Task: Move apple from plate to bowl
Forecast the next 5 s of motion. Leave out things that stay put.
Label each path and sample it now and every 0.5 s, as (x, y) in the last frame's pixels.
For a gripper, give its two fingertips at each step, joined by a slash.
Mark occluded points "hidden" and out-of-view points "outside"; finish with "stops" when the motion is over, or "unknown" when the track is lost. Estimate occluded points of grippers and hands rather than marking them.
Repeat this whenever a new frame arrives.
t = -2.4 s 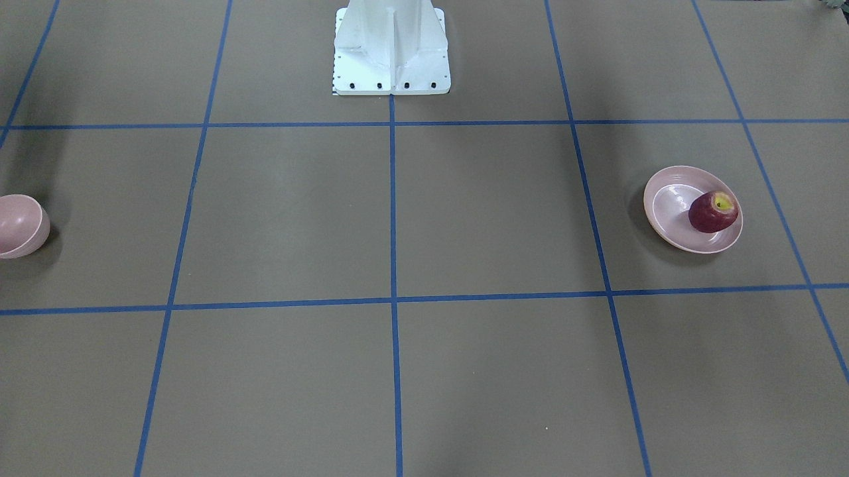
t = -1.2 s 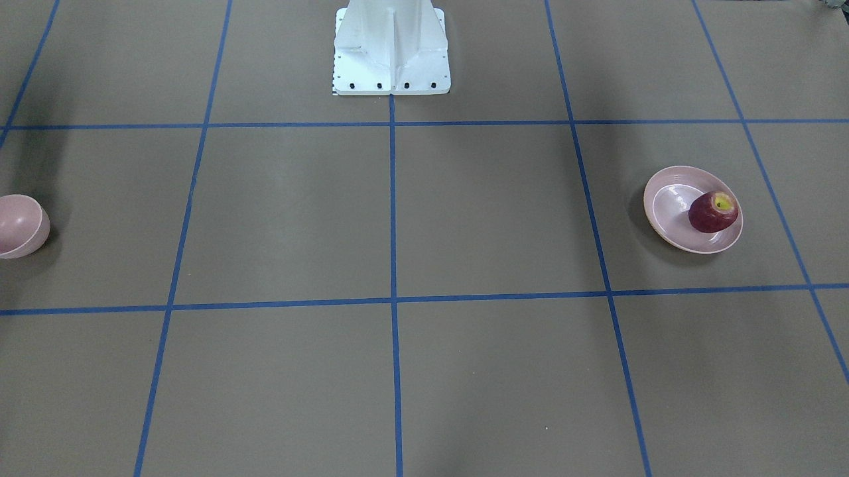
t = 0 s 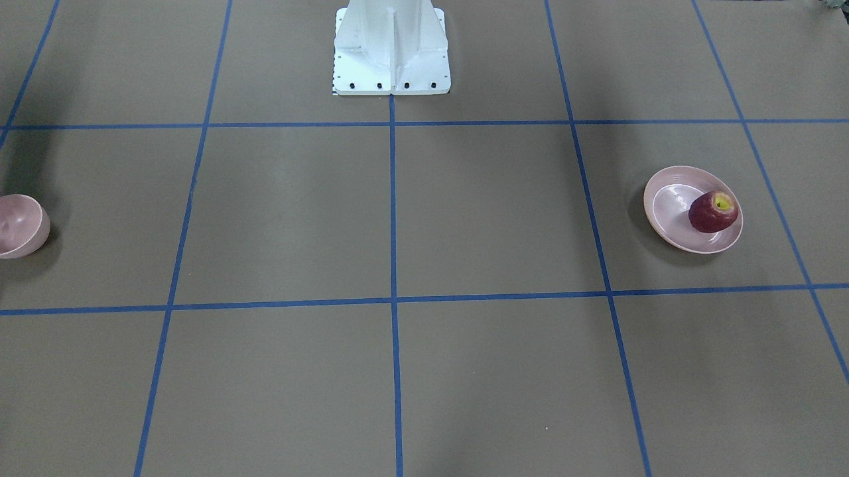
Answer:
small pink bowl: (19, 227) (45, 232) (125, 243) (237, 227) (350, 211) (391, 205) stops
robot's left gripper: outside outside outside outside outside outside outside outside outside (844, 192)/(794, 179) (764, 204)/(718, 201)
robot's right gripper: outside (2, 234)/(0, 235) (98, 249)/(96, 250) (256, 226)/(254, 226) (348, 207)/(346, 207) (370, 209)/(368, 209) (377, 208)/(367, 207) (335, 235)/(291, 231) (118, 285)/(53, 290) outside outside

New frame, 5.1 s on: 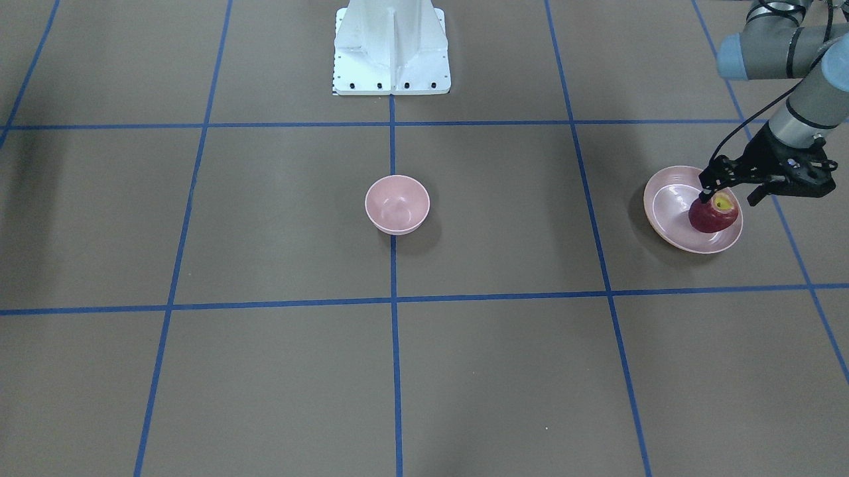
red apple: (712, 212) (712, 212) (712, 212) (709, 211) (703, 209) (697, 207) (643, 205) (564, 204) (496, 203) (428, 203) (395, 203)
robot's left gripper: (748, 204)/(703, 201) (735, 206)/(690, 201) (733, 218)/(688, 213) (732, 221)/(688, 216) (726, 219)/(684, 214) (718, 217)/(680, 212) (674, 210)/(632, 206) (543, 193)/(499, 193) (448, 190)/(406, 193) (421, 205)/(381, 207) (414, 198)/(375, 199)

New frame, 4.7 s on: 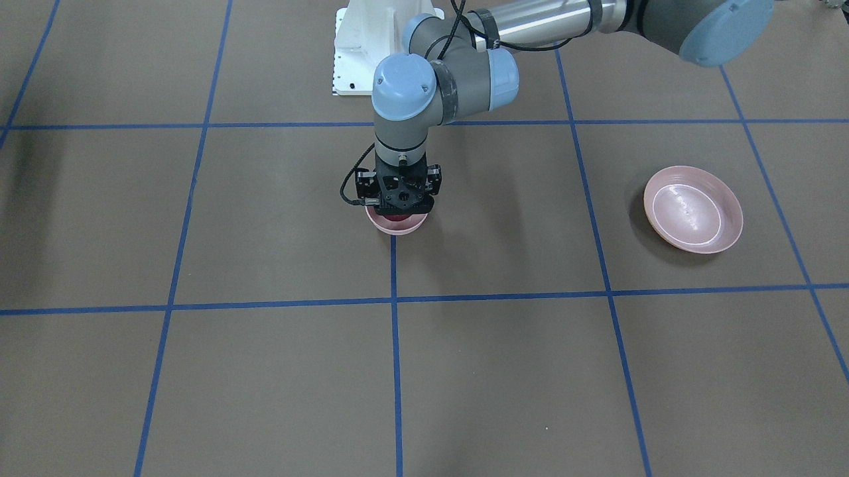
robot's left gripper: (416, 201)/(377, 203) (416, 197)/(372, 198) (419, 192)/(372, 190) (531, 182)/(481, 176) (769, 193)/(709, 183) outside outside stops

